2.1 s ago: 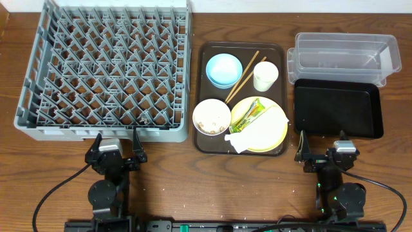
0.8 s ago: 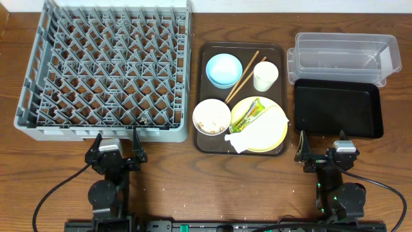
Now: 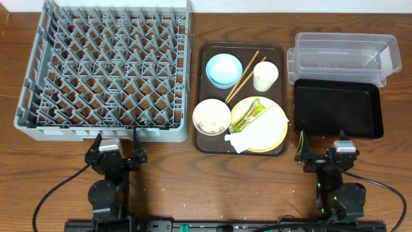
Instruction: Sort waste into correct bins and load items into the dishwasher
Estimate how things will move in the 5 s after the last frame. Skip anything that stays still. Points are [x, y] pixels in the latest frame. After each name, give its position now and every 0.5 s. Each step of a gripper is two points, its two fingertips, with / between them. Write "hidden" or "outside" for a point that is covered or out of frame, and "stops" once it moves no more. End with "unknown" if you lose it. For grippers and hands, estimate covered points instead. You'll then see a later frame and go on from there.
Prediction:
green and yellow snack wrapper: [248, 115] [248, 115] [248, 115] [248, 115] [248, 115] [248, 115] [248, 117] [249, 121] [253, 121] [294, 79] [328, 48]
white paper napkin: [259, 130] [259, 130] [259, 130] [259, 130] [259, 130] [259, 130] [258, 131] [258, 131] [259, 129] [297, 88] [328, 58]
robot's right gripper: [303, 131]/[339, 132] [303, 131]/[339, 132] [295, 131]/[331, 126] [293, 102]/[328, 94] [257, 85]/[287, 82] [255, 93]/[284, 110] [252, 101]/[275, 118] [244, 116]/[264, 128] [253, 124]/[253, 124] [273, 75]/[273, 75] [345, 30]/[345, 30]

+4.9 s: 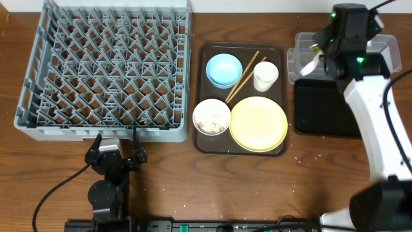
green and yellow snack wrapper: [325, 48] [335, 50] [324, 53] [319, 55] stops
white paper napkin: [324, 58] [336, 60] [335, 65] stops
white bowl: [212, 117] [212, 117] [212, 117] [212, 117] [212, 117] [212, 117] [212, 117] [212, 127] [213, 133] stops
rice and food scraps: [212, 122] [212, 122] [212, 122] [212, 122] [212, 122] [212, 122] [212, 122] [213, 132] [213, 137] [214, 138] hidden
robot's right gripper: [336, 34]/[336, 34] [345, 39]/[347, 43] [330, 20]/[352, 43] [257, 47]/[291, 50] [223, 75]/[254, 71] [213, 101]/[228, 98] [217, 119]/[221, 118] [222, 129]/[226, 128] [226, 135]/[230, 134] [193, 134]/[205, 127] [197, 146]/[206, 140]

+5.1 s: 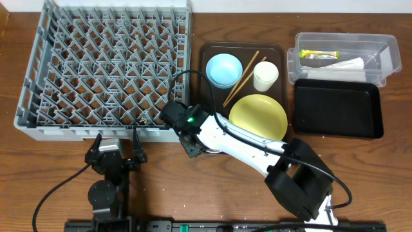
white bowl: [214, 134] [214, 134] [216, 133] [253, 123] [289, 112] [321, 104] [333, 103] [328, 91] [341, 95] [345, 89] [343, 89]
rice and food scraps: hidden hidden hidden hidden hidden [325, 114] [336, 119] [328, 117] [331, 117] stops
robot's right gripper: [198, 146]/[207, 140] [199, 145]/[205, 142] [202, 144]/[202, 144] [203, 141]/[203, 141] [251, 103]/[251, 103] [314, 97]/[314, 97] [329, 99]/[329, 99] [333, 86]/[333, 86] [348, 88]/[348, 88] [351, 85]/[351, 85] [352, 82]/[352, 82]

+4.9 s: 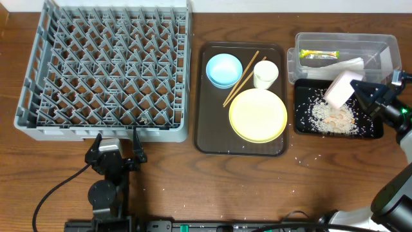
white bowl: [342, 89] [347, 89] [346, 92] [342, 95] [345, 93] [328, 93] [275, 77] [220, 115] [216, 130] [220, 133] [220, 133]
robot's right gripper: [352, 82]/[352, 82] [356, 80]/[356, 80] [363, 80]/[363, 80] [352, 84]/[352, 84] [354, 86]/[354, 86] [333, 83]/[333, 83] [257, 76]/[257, 76] [202, 119]/[202, 119] [198, 137]/[198, 137] [206, 142]/[206, 142] [200, 145]/[206, 142]

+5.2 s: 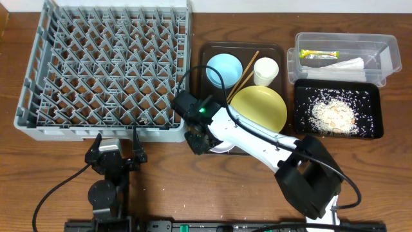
white cup: [266, 72] hidden [266, 72] [266, 72] [265, 72] [265, 72] [266, 72] [266, 72] [271, 61] [252, 64] [231, 73]
robot's left gripper: [101, 135]/[133, 130] [101, 135]/[133, 130] [101, 135]/[133, 130] [101, 135]/[133, 130] [101, 135]/[133, 130] [101, 135]/[133, 130] [102, 136]/[134, 131] [106, 137]/[137, 132] [115, 130]/[142, 122] [161, 85]/[172, 77] [180, 101]/[181, 83]
robot's right gripper: [199, 148]/[209, 142] [211, 110]/[231, 105] [250, 80]/[270, 81] [250, 82]/[272, 83] [255, 71]/[277, 73] [268, 67]/[285, 72] [272, 72]/[279, 74] [277, 74]/[277, 74] [290, 59]/[290, 59] [260, 66]/[260, 66] [237, 72]/[237, 72]

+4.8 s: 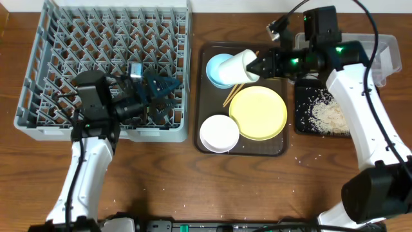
white cup: [239, 68] [221, 78] [201, 88] [186, 91] [182, 92] [182, 94] [183, 97] [183, 88] [176, 86] [165, 95] [167, 113]
robot's left gripper: [176, 99]/[179, 81] [182, 100]/[181, 86] [183, 103]/[182, 88] [183, 103]/[182, 89] [183, 102]/[181, 90] [183, 102]/[181, 89] [183, 101]/[182, 92] [181, 90]/[180, 82] [172, 85]/[174, 73] [147, 93]/[162, 80] [154, 115]/[175, 110]
robot's right gripper: [247, 68]/[247, 68] [224, 77]/[224, 77] [206, 84]/[206, 84] [191, 86]/[191, 86] [185, 91]/[185, 91] [186, 97]/[186, 97] [186, 100]/[187, 99] [209, 78]/[216, 80] [233, 86]/[252, 87] [250, 89]/[277, 86] [250, 89]/[278, 86]

